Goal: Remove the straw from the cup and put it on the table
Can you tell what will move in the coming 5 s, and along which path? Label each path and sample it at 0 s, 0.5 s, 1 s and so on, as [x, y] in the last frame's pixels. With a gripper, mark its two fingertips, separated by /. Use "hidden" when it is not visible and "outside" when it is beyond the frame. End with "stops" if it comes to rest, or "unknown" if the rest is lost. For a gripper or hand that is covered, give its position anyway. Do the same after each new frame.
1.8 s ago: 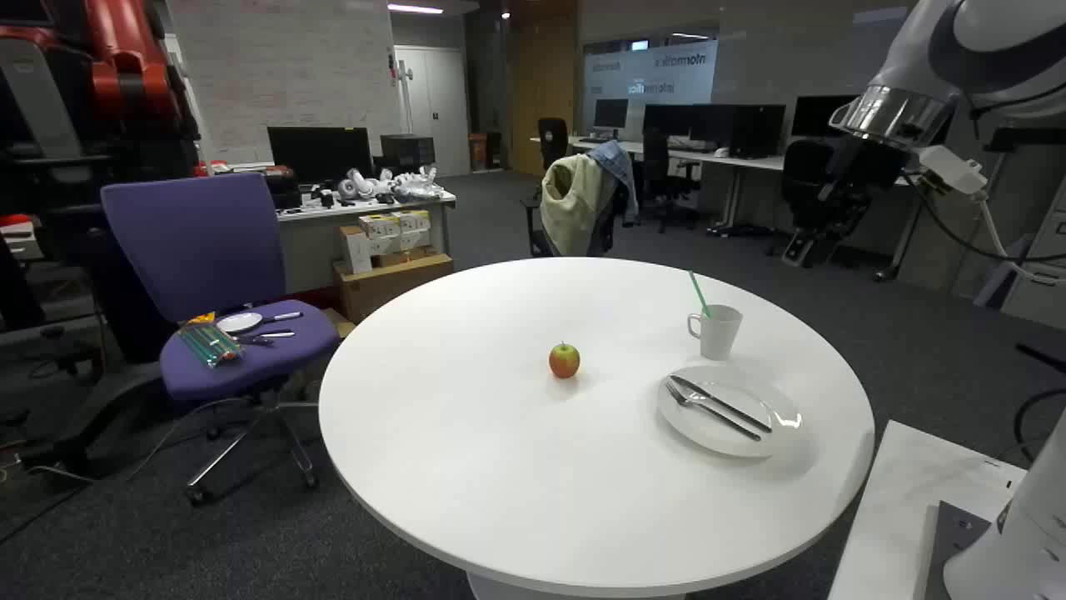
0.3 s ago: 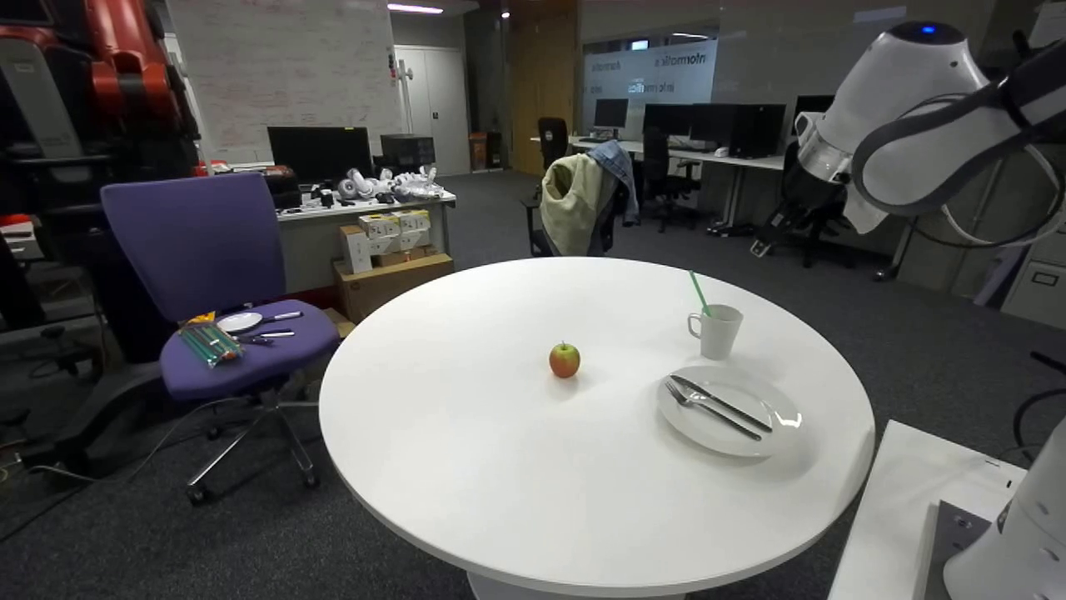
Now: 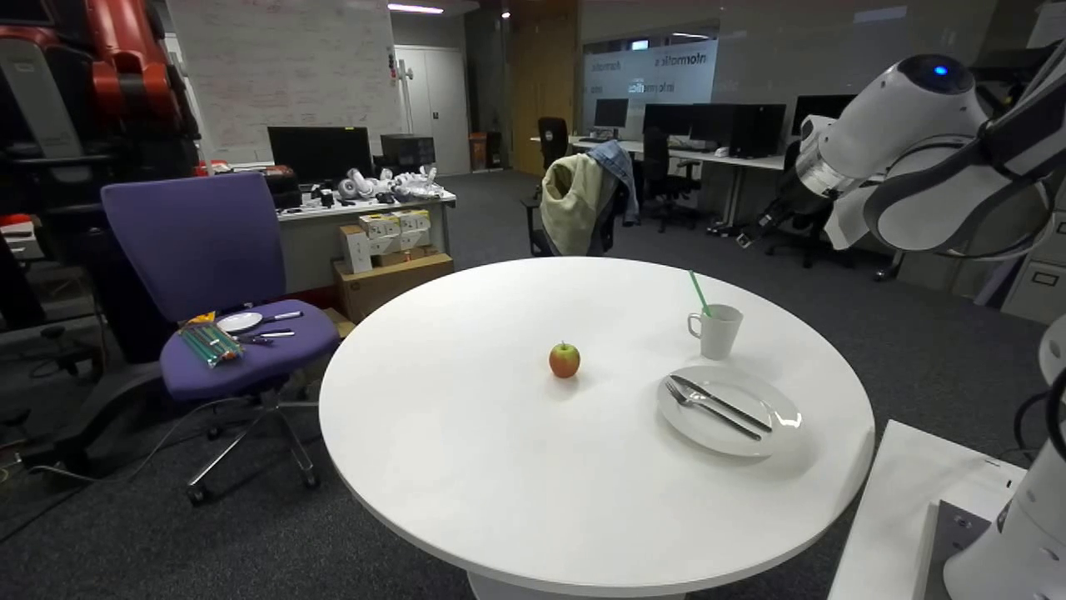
gripper: [771, 220]/[741, 243] [773, 223]/[741, 244] [777, 215]/[746, 240] [759, 200]/[732, 232] [747, 207]/[711, 231] [775, 237]/[733, 252] [768, 248]/[724, 252] [762, 266]/[718, 259] [756, 281]/[716, 263] [720, 282]/[690, 255] [698, 285]/[672, 254]

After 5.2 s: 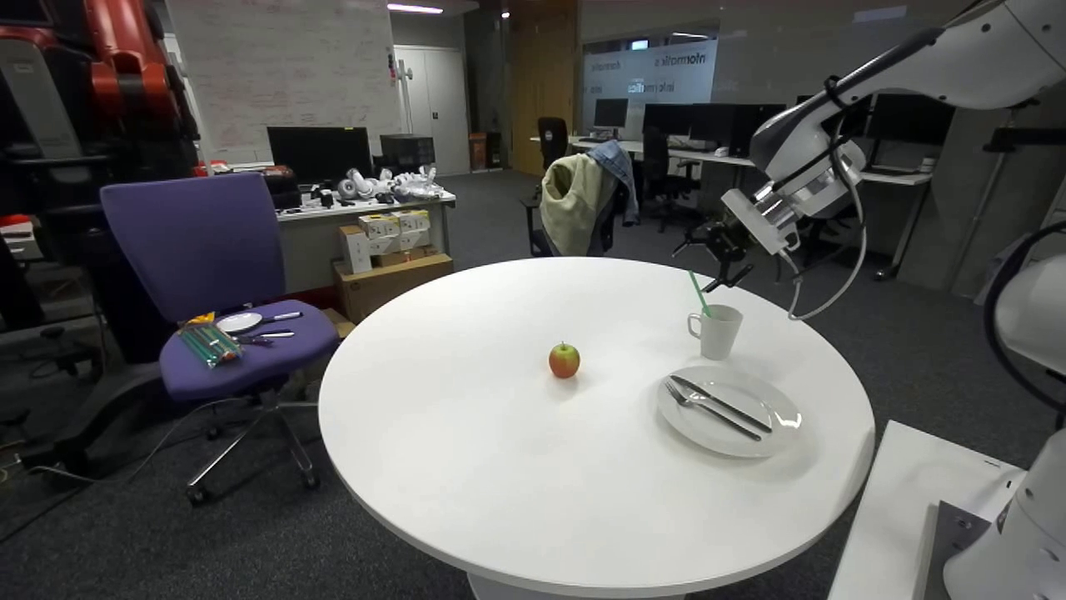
green straw: [708, 310] [708, 310] [708, 310] [708, 310] [708, 310] [708, 310] [708, 310] [708, 311] [708, 312] [703, 286] [683, 248]
gripper: [703, 292]/[676, 260] [720, 284]/[693, 252] [722, 301]/[695, 270] [718, 290]/[701, 258] [711, 286]/[695, 254] [707, 289]/[689, 257] [702, 300]/[685, 270] [693, 293]/[688, 283] [692, 292]/[691, 291] [678, 272]/[677, 271] [668, 260]/[667, 260]

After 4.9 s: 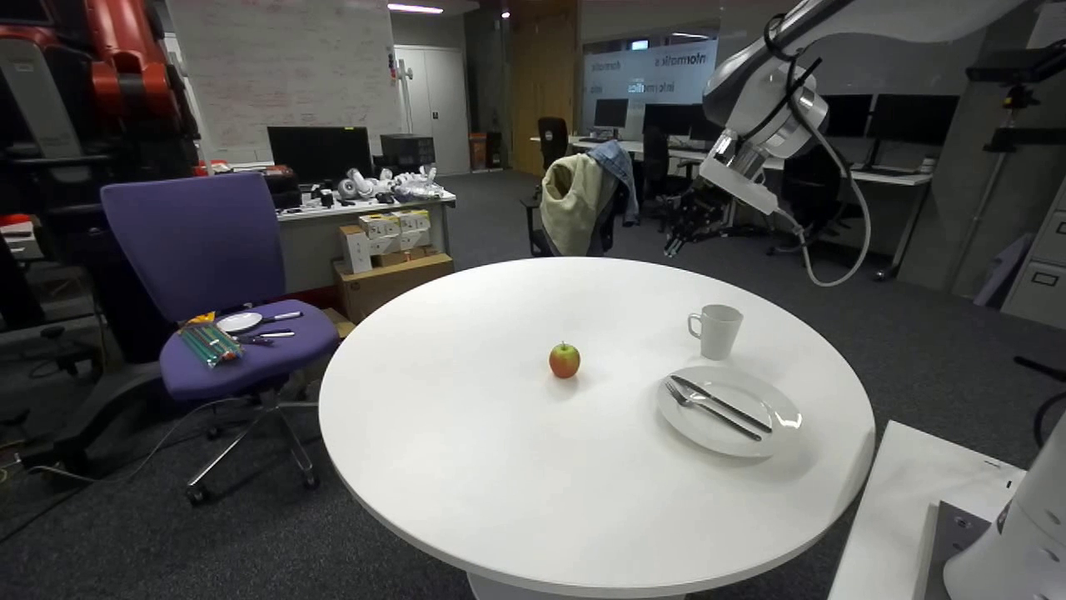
green straw: [685, 240] [677, 270] [669, 299] [651, 309] [635, 316] [631, 335] [625, 357] [620, 368] stops
gripper: [668, 256]/[668, 256] [666, 290]/[666, 290] [658, 322]/[657, 322] [644, 342]/[644, 342] [622, 336]/[621, 336] [621, 358]/[620, 358] [612, 383]/[611, 383] [605, 391]/[605, 391] [610, 395]/[598, 391] [613, 388]/[587, 380] [610, 319]/[577, 309]

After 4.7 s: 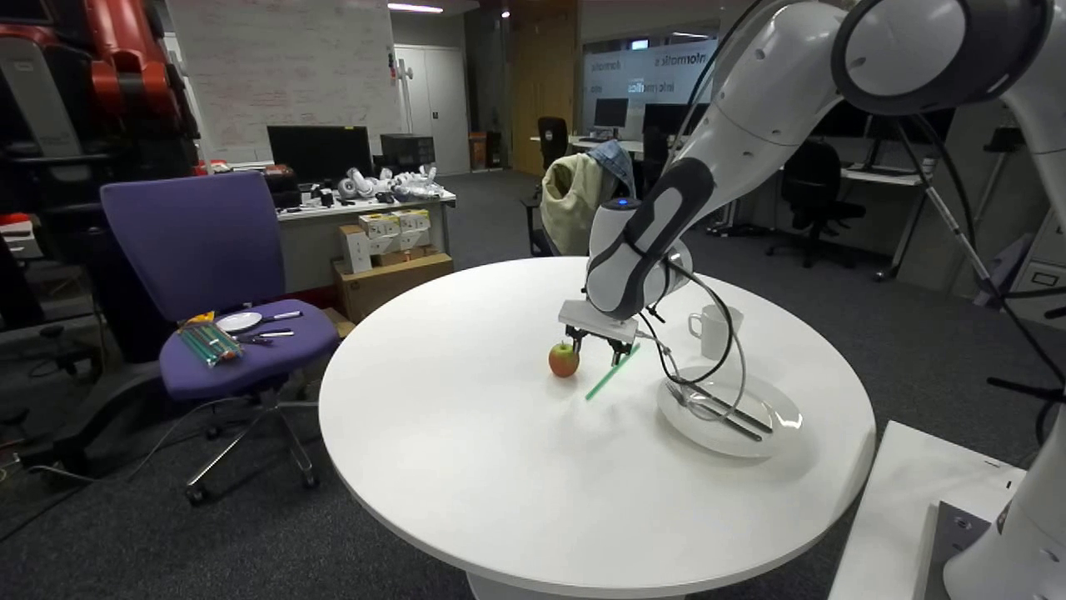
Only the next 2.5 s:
gripper: [612, 362]/[578, 351] [628, 278]/[589, 272] [666, 224]/[627, 231] [674, 242]/[637, 246] [688, 272]/[653, 272] unknown

